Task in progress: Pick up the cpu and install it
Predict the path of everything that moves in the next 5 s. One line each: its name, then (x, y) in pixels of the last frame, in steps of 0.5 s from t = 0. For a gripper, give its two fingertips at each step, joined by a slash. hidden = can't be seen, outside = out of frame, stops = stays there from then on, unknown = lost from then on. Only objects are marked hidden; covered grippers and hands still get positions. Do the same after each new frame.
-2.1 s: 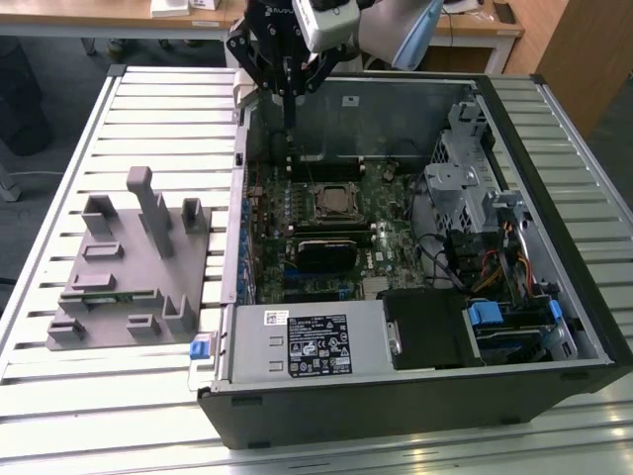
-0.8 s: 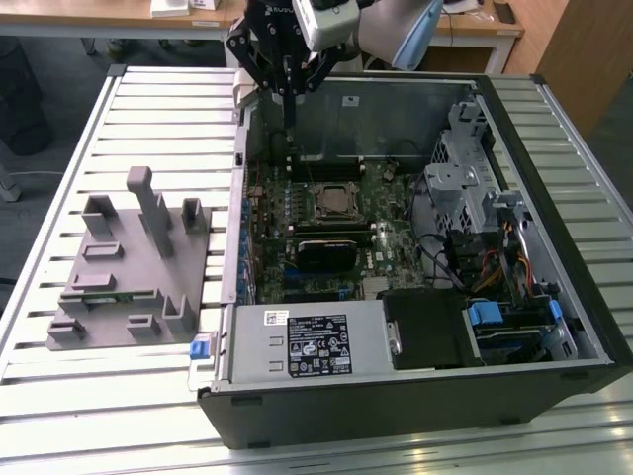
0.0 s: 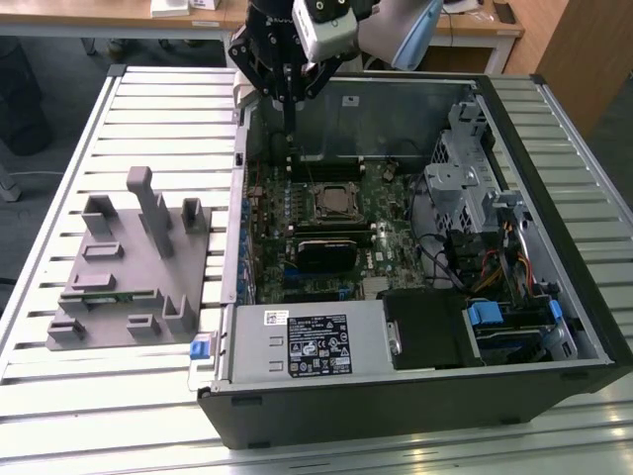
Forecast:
robot gripper: (290, 133)/(290, 128) (290, 134)/(290, 129) (290, 136)/(290, 131) (290, 138)/(290, 133) (290, 140)/(290, 135) (290, 140)/(290, 135) (290, 144)/(290, 139) (290, 147)/(290, 142) (290, 148)/(290, 143) (290, 151)/(290, 146) (290, 154)/(290, 149)

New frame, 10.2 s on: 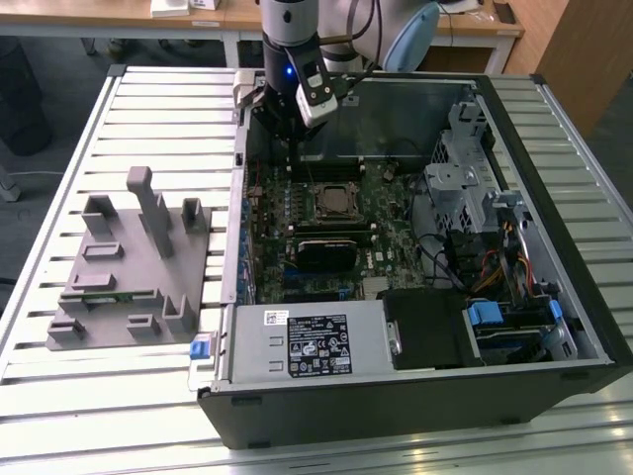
metal CPU socket lever: (310, 172) (310, 172) (310, 172) (311, 172) (313, 171) (316, 172) (321, 173) (326, 174) stops
robot gripper: (294, 164)/(294, 159) (294, 164)/(294, 159) (296, 163)/(296, 158) (300, 162)/(300, 157) (305, 161)/(305, 156) (310, 160)/(310, 155) (313, 159)/(313, 154) (317, 158)/(317, 153) (320, 158)/(320, 153) (323, 160)/(323, 155) (326, 163)/(326, 158)

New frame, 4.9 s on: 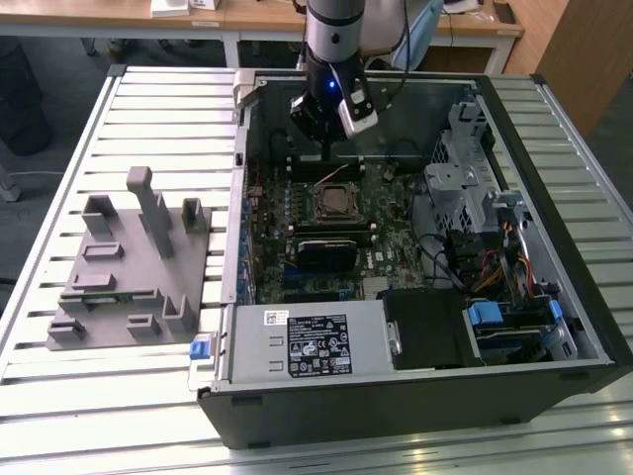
robot gripper: (325, 162)/(325, 157) (327, 165)/(327, 160) (329, 167)/(329, 162) (330, 167)/(330, 162) (331, 168)/(331, 163) (333, 169)/(333, 164) (335, 170)/(335, 165) (336, 170)/(336, 165) stops

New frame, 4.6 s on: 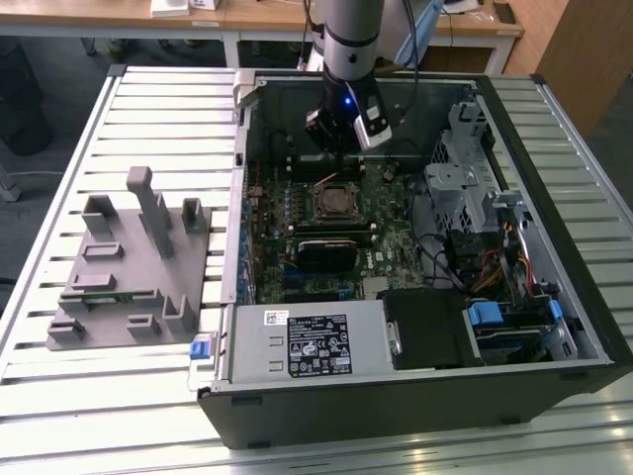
robot gripper: (338, 172)/(338, 167) (340, 174)/(340, 169) (341, 175)/(341, 170) (342, 177)/(342, 172) (343, 180)/(343, 175) stops

